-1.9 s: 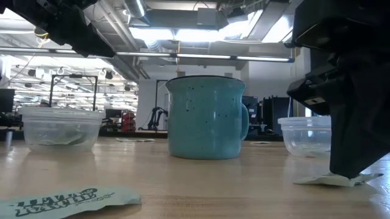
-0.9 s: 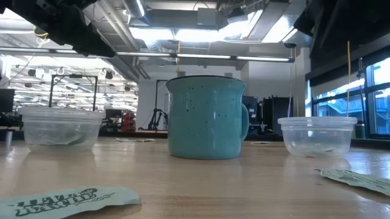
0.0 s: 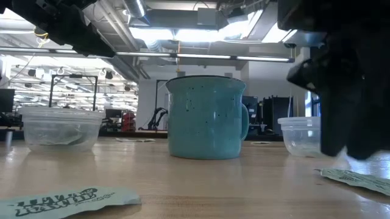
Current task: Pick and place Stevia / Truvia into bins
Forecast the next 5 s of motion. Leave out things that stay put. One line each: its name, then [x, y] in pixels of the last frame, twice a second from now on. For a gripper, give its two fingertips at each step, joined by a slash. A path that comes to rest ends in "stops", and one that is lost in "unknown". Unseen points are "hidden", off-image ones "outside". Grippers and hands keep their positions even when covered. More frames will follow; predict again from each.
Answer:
green stevia packet: [361, 181] [361, 183] [357, 173] [341, 151] [326, 128] [319, 124] [318, 133] [317, 142] [317, 146] stops
robot's left gripper: [113, 54]/[110, 52] [113, 55]/[110, 52] [113, 55]/[110, 52] [113, 54]/[110, 51] [113, 54]/[110, 51] [118, 44]/[115, 41] [108, 8]/[96, 2] outside [111, 82]/[66, 76] [88, 177]/[42, 186] [65, 197]/[46, 201]
robot's right gripper: [357, 160]/[331, 156] [367, 194]/[342, 185] [357, 192]/[356, 192] [315, 66]/[315, 66] [315, 112]/[315, 112] [308, 123]/[307, 121] stops

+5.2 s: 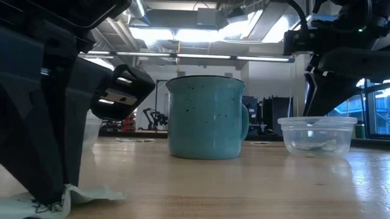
green stevia packet: [54, 203] [96, 38] [84, 77] [72, 116] [63, 140] stops
robot's left gripper: [61, 199]/[56, 200] [91, 36]/[91, 36] [82, 81]/[82, 81] [76, 109]/[75, 108] [84, 108]/[80, 107] [86, 107]/[82, 107] [88, 106]/[85, 106] [90, 106]/[87, 106] stops
robot's right gripper: [308, 123]/[305, 119] [319, 109]/[313, 110] outside/[369, 108] outside outside outside outside outside outside outside outside

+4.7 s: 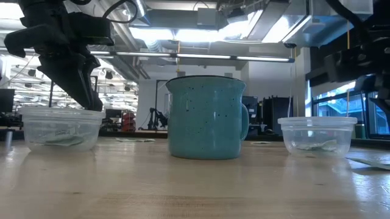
green stevia packet: [377, 164] [380, 170] [380, 170] [380, 170] [380, 170] [381, 169] [382, 168] [384, 167] [370, 135] [354, 96] [334, 71]
robot's right gripper: outside outside outside [380, 100]/[378, 101] outside outside outside outside outside outside [349, 72]/[349, 72]

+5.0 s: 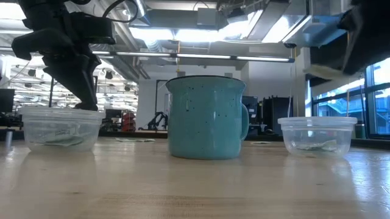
green stevia packet: [332, 74] [310, 104] [316, 145] stops
robot's left gripper: [95, 104]/[92, 105] [96, 104]/[94, 104] [96, 104]/[94, 104] [117, 80]/[116, 78] [148, 79]/[148, 77] [148, 90]/[147, 89] [156, 102]/[156, 101] [159, 111]/[158, 110] stops
robot's right gripper: [346, 75]/[346, 75] [319, 108]/[319, 108] [318, 108]/[317, 107] [282, 71]/[282, 72] [259, 88]/[260, 88] [255, 101]/[256, 102] [253, 100]/[254, 101] [244, 99]/[248, 101] [247, 116]/[252, 118] [254, 137]/[259, 137] [260, 145]/[264, 144]

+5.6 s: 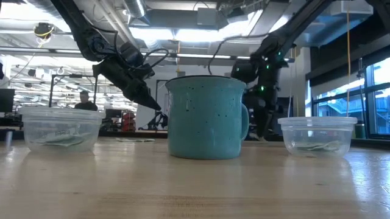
green stevia packet: [258, 137] [265, 103] [297, 91] [306, 106] [314, 122] [311, 137] stops
robot's left gripper: [161, 109]/[160, 109] [161, 109]/[160, 109] [161, 108]/[161, 109] [162, 107]/[162, 107] [162, 107]/[162, 107] [159, 109]/[159, 110] [141, 119]/[140, 119] [131, 124]/[130, 124] [126, 130]/[126, 130] [122, 143]/[122, 143] [122, 139]/[122, 139]
robot's right gripper: [260, 137]/[261, 137] [264, 99]/[264, 99] [298, 82]/[298, 82] [310, 113]/[310, 113] [314, 113]/[320, 114] [286, 72]/[292, 76] [273, 76]/[278, 76] [273, 78]/[277, 78] [269, 77]/[274, 77] stops

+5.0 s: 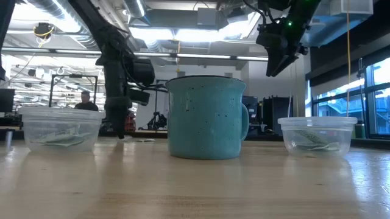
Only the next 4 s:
white truvia packet: [125, 139] [127, 94] [98, 55] [90, 72] [81, 88] [73, 104] [80, 123] [71, 128] [71, 128]
robot's left gripper: [122, 139]/[122, 139] [126, 95]/[126, 95] [99, 59]/[99, 59] [82, 80]/[82, 79] [70, 91]/[69, 91] [74, 106]/[71, 105] [80, 110]/[73, 106] [117, 89]/[114, 88] [152, 92]/[151, 92]

